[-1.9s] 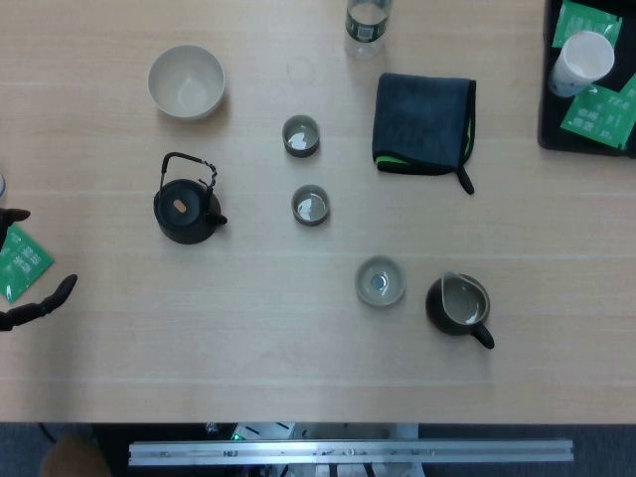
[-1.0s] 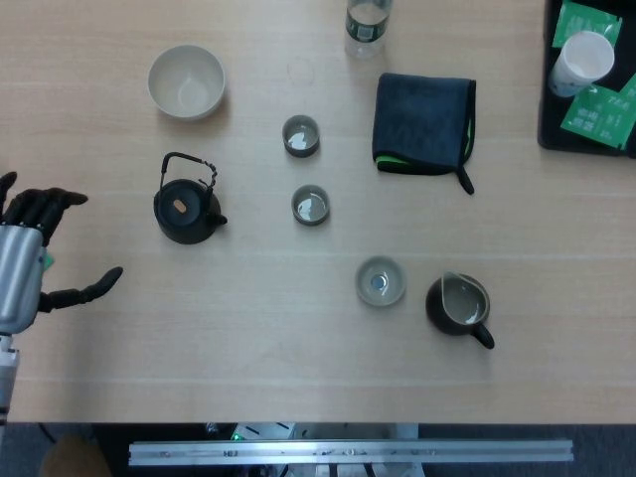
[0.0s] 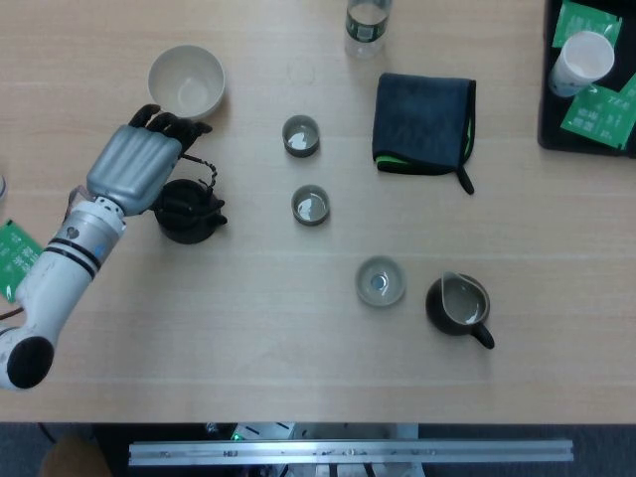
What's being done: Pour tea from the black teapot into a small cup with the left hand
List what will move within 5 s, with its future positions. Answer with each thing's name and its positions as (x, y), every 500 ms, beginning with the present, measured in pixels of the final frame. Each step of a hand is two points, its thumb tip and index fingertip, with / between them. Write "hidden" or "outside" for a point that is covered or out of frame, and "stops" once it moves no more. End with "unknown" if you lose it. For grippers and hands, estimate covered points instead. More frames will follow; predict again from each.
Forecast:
black teapot: (188, 205) (188, 205) (189, 206) (189, 207) (189, 208) (189, 208) (192, 211) (194, 216) (197, 219) (201, 224) (202, 228)
left robot hand: (223, 203)/(211, 129) (242, 200)/(222, 148) (245, 200)/(213, 167) (245, 205)/(208, 179) (244, 210)/(204, 187) (244, 215)/(203, 191) (248, 220)/(206, 195) (250, 226)/(208, 199) (253, 231)/(210, 204) (257, 239)/(215, 210) (248, 239)/(209, 207)

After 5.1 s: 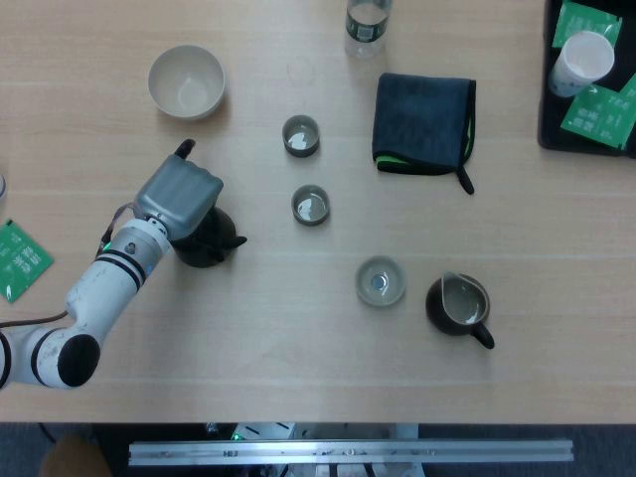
black teapot: (202, 229) (186, 221) (178, 200) (164, 191) (168, 193) (174, 197) (165, 183) (169, 174) (187, 166) (202, 167) (190, 174)
left robot hand: (245, 238)/(207, 206) (235, 231)/(195, 197) (220, 205)/(184, 176) (192, 198)/(172, 169) (191, 201)/(173, 175) (190, 193)/(177, 176) (179, 172)/(171, 160) (181, 161)/(171, 149) (197, 151)/(184, 141) (210, 147)/(196, 140) (242, 151)/(193, 146)

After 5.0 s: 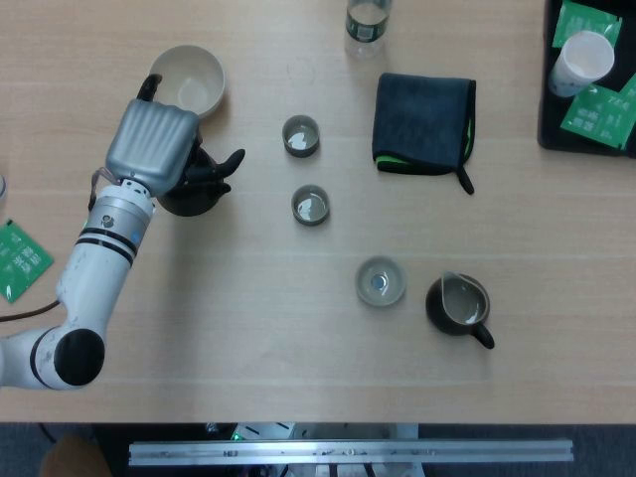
black teapot: (190, 174) (187, 171) (197, 170) (214, 174) (229, 173) (238, 173) (247, 169) (252, 167) (255, 167) stops
left robot hand: (242, 151)/(193, 146) (232, 143)/(188, 140) (227, 147)/(198, 139) (240, 155)/(221, 144) (264, 164)/(249, 154) (278, 166)/(262, 158) (291, 165)/(273, 160) (296, 166)/(281, 162) (300, 169)/(287, 166) (302, 174)/(292, 171) (303, 174)/(294, 172)

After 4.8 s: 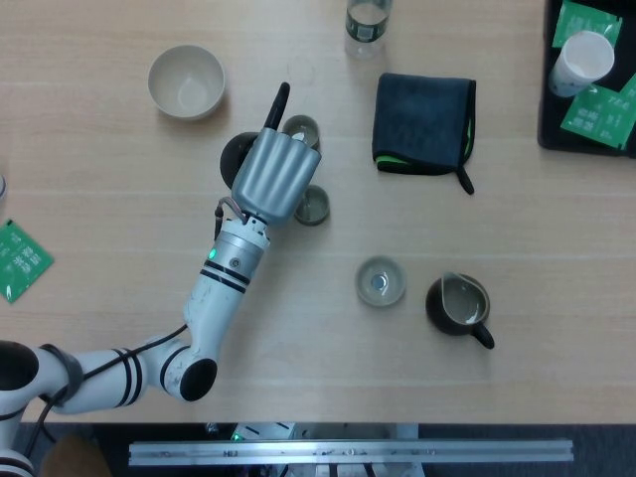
black teapot: (259, 166) (256, 161) (254, 165) (253, 170) (233, 165) (197, 175) (180, 190) (177, 196) (174, 197) stops
left robot hand: (303, 175)/(294, 172) (302, 173)/(294, 171) (299, 172)/(290, 169) (296, 168)/(284, 162) (270, 153)/(256, 142) (224, 158)/(210, 145) (193, 172)/(181, 160) (183, 179)/(174, 168) (189, 179)/(177, 164) (197, 175)/(181, 141) (155, 187)/(143, 115)

